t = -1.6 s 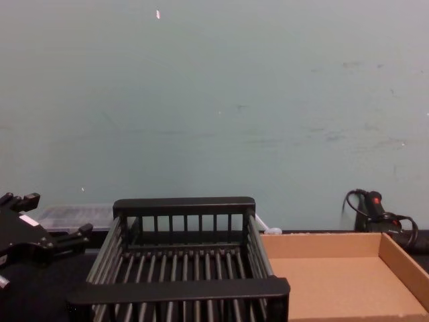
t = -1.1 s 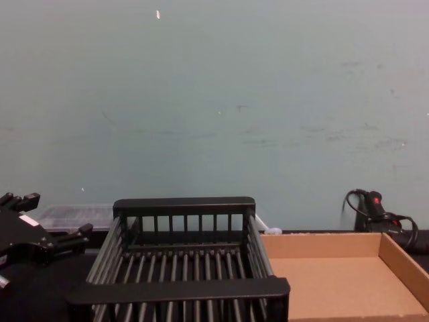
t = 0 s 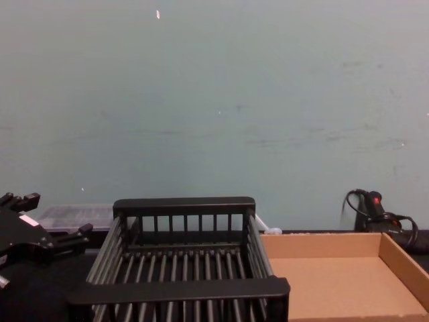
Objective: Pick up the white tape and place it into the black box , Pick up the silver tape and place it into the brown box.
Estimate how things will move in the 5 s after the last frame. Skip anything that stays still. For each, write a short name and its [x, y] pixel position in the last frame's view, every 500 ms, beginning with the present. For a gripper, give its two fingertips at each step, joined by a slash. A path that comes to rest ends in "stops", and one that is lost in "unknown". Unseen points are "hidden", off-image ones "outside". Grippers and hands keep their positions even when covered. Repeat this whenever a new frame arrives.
white tape roll: hidden hidden hidden [428, 299] [379, 257] [322, 229] [276, 216] [242, 210] [227, 207] [225, 234] [219, 272]
right gripper: outside outside outside outside [367, 219]/[373, 212] [335, 205]/[342, 199] [290, 193]/[296, 186] [256, 187]/[263, 181] [241, 185]/[249, 178] [238, 185]/[248, 177] [231, 190]/[254, 174]

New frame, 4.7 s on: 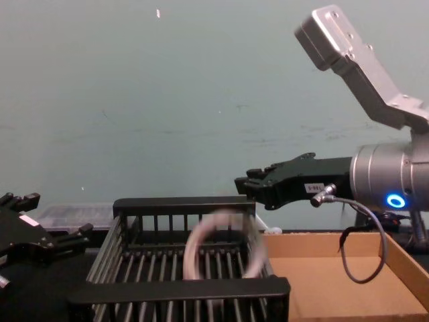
white tape roll: [225, 252] [216, 286] stops
right gripper: [237, 186]/[249, 176] [227, 193]/[257, 172] [223, 196]/[262, 168] [238, 190]/[280, 161] [281, 221]/[321, 186] [324, 302]/[361, 255] [328, 321]/[367, 315] outside outside outside outside

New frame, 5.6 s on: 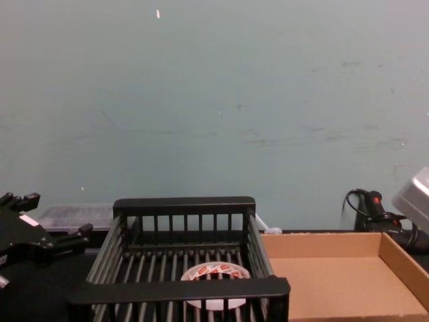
silver tape roll: hidden hidden hidden hidden hidden [358, 312] [365, 287] [365, 266] [361, 273] [361, 299] [361, 299]
right gripper: outside outside outside outside outside [360, 295]/[369, 287] [368, 270]/[377, 264] [369, 249]/[378, 244] [365, 247]/[376, 241] [362, 248]/[379, 240] [351, 252]/[387, 237]

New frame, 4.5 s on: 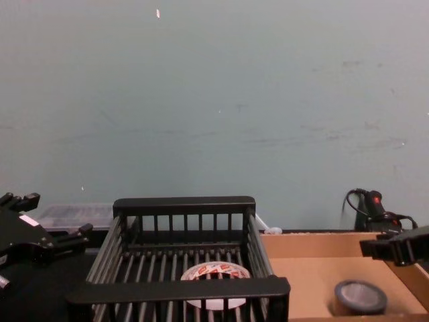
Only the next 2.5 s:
right gripper: [362, 248]/[379, 240] [351, 252]/[387, 237] [349, 253]/[392, 234] [387, 227]/[427, 215] [408, 249]/[428, 233] [417, 259]/[428, 241]

